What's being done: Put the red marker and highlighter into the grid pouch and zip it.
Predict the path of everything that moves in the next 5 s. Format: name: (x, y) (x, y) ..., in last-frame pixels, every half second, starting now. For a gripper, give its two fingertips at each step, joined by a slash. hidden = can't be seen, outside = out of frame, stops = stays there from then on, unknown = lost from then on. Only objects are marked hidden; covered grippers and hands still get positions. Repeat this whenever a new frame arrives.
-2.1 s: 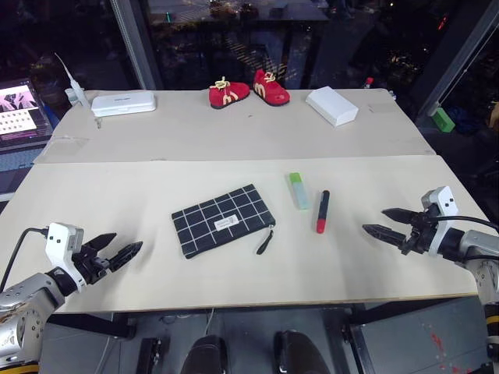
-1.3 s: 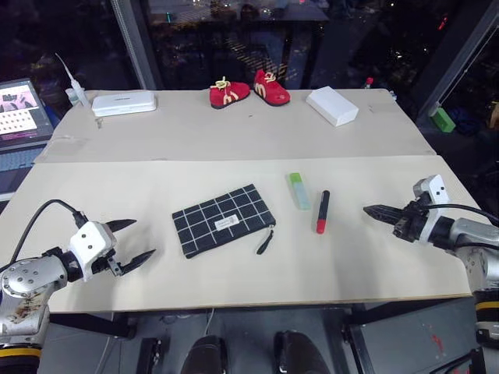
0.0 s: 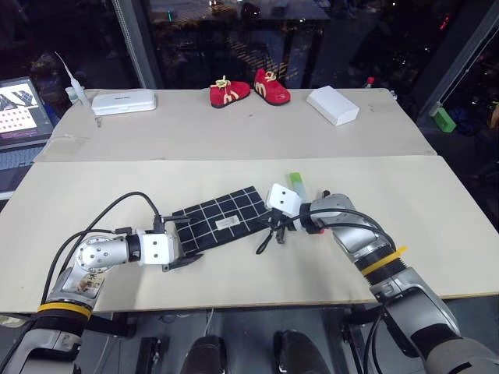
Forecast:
black grid pouch: (224, 221) (225, 217) (227, 214) stops
left gripper: (192, 217)/(203, 254) (204, 213)/(209, 242) (207, 221)/(209, 233) (205, 215)/(206, 218) (188, 205)/(189, 207) (173, 203)/(179, 219) (169, 205)/(180, 241) (170, 217)/(176, 252) (177, 210)/(183, 244) (191, 203)/(197, 237) (199, 203)/(202, 231)
right gripper: (258, 221)/(260, 217) (258, 221)/(260, 217) (259, 220)/(261, 216) (258, 202)/(264, 193) (257, 196)/(271, 178) (253, 204)/(266, 186) (247, 211)/(257, 199) (252, 212)/(257, 207) (252, 214)/(255, 211) stops

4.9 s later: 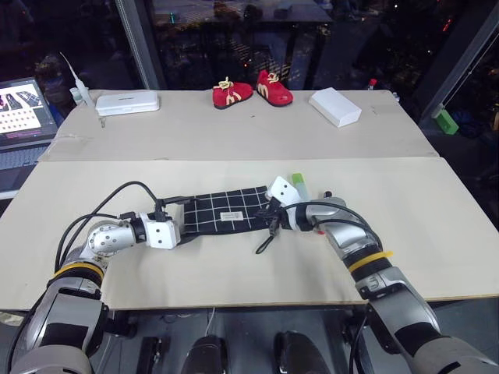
black grid pouch: (230, 211) (229, 209) (221, 199) (220, 195) (224, 195) (223, 194) (229, 196) (237, 194) (237, 191) (235, 193) (233, 195)
left gripper: (198, 199)/(201, 233) (204, 218)/(205, 222) (199, 215)/(200, 218) (201, 212)/(203, 215) (207, 210)/(209, 213) (205, 211)/(207, 214) (209, 210)/(211, 213) (217, 206)/(219, 209) (219, 206)/(222, 209) (216, 211)/(219, 214) (215, 214)/(218, 217)
right gripper: (255, 214)/(257, 212) (254, 215)/(257, 213) (251, 192)/(262, 182) (264, 207)/(277, 198) (260, 192)/(266, 186) (259, 194)/(261, 192) (239, 218)/(241, 216) (220, 222)/(223, 216) (237, 221)/(246, 203) (295, 210)/(312, 200) (317, 208)/(334, 204)

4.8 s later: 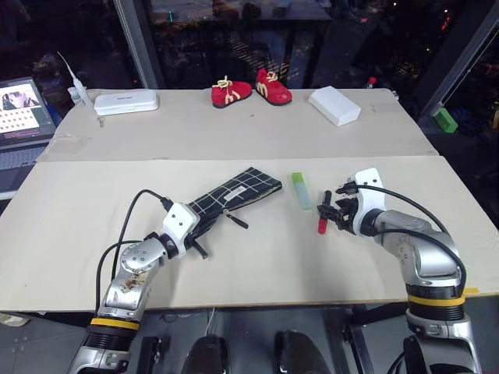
red-capped black marker: (323, 212) (326, 213) (331, 212) (319, 205) (288, 200) (287, 197) (259, 198) hidden hidden hidden (244, 191)
right gripper: (317, 206)/(335, 202) (318, 211)/(333, 207) (323, 213)/(333, 209) (312, 206)/(317, 203) (281, 202)/(282, 196) (280, 198)/(281, 192) (250, 200)/(251, 195) (233, 212)/(237, 201) (247, 202)/(258, 190) (268, 186)/(286, 175) (285, 177)/(308, 168)

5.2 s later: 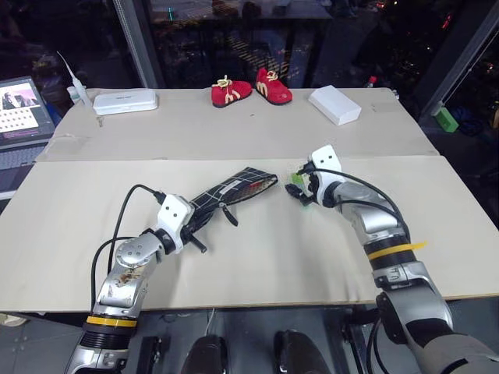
black grid pouch: (232, 191) (228, 191) (228, 190) (232, 189) (239, 191) (241, 195) (243, 191) stops
green highlighter: (299, 191) (298, 188) (293, 177) (286, 184) (270, 195) (251, 201) (245, 197) (248, 192) (246, 192) hidden hidden
left gripper: (212, 208)/(214, 211) (210, 207)/(212, 210) (210, 207)/(213, 210) (215, 206)/(217, 209) (221, 208)/(223, 211) (225, 210)/(227, 213) (227, 208)/(229, 211) (225, 203)/(227, 206) stops
right gripper: (285, 186)/(307, 179) (287, 195)/(305, 189) (292, 186)/(300, 178) (285, 191)/(289, 178) (267, 201)/(270, 188) (245, 209)/(247, 196) (248, 207)/(253, 183) (266, 215)/(272, 191) (248, 231)/(258, 217) (236, 216)/(242, 209) (253, 202)/(256, 200)

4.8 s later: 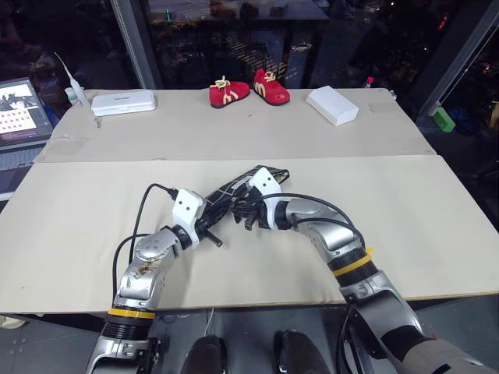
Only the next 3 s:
black grid pouch: (244, 188) (249, 189) (249, 189) (264, 199) (268, 214) (268, 226) (269, 229)
left gripper: (227, 203)/(229, 206) (227, 203)/(229, 206) (227, 203)/(229, 206) (236, 209)/(238, 214) (239, 221)/(240, 231) (228, 216)/(236, 229) (211, 206)/(223, 220)
right gripper: (232, 209)/(235, 206) (285, 192)/(287, 190) (296, 185)/(299, 182) (321, 209)/(328, 197) (336, 225)/(343, 209) (338, 226)/(346, 210) (337, 221)/(345, 207)

